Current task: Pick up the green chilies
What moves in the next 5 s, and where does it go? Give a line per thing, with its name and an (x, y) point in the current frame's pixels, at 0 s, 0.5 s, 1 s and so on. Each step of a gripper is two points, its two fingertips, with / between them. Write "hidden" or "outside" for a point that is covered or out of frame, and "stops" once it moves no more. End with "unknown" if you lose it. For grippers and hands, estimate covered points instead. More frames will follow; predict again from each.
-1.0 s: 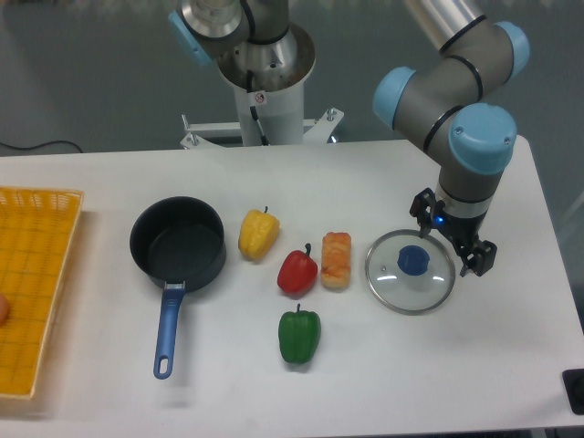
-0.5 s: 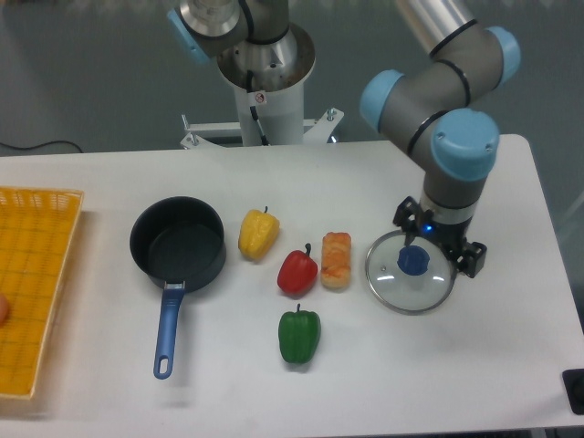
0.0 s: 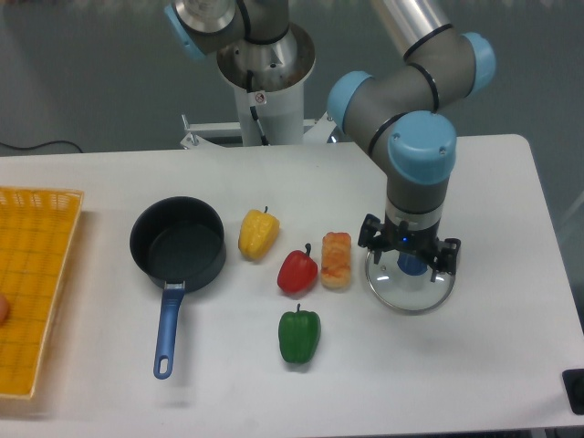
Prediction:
gripper: (431, 275)/(379, 260) (395, 284)/(341, 280) (364, 297)/(312, 300) (353, 315)/(302, 318) (335, 324)/(285, 326) (330, 330)/(279, 333) (326, 333)/(276, 335) (326, 335)/(277, 337) (324, 339)/(277, 341) (313, 344)/(279, 345) (312, 335)/(281, 336)

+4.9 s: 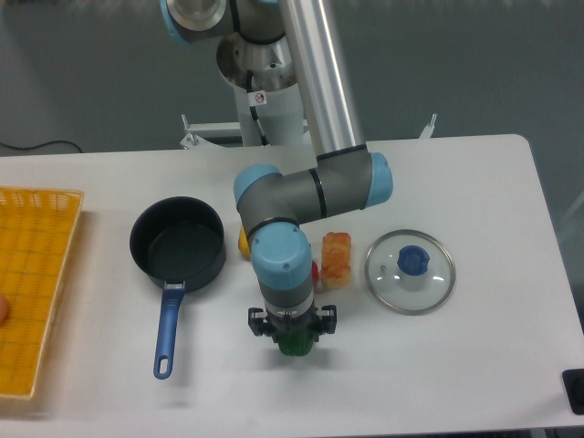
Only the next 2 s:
green bell pepper: (296, 329) (299, 318) (319, 291) (367, 266) (406, 252)
gripper: (311, 339)/(280, 340) (316, 327)/(284, 326) (334, 300)/(301, 294) (381, 276)/(349, 264) (422, 262)/(392, 247)

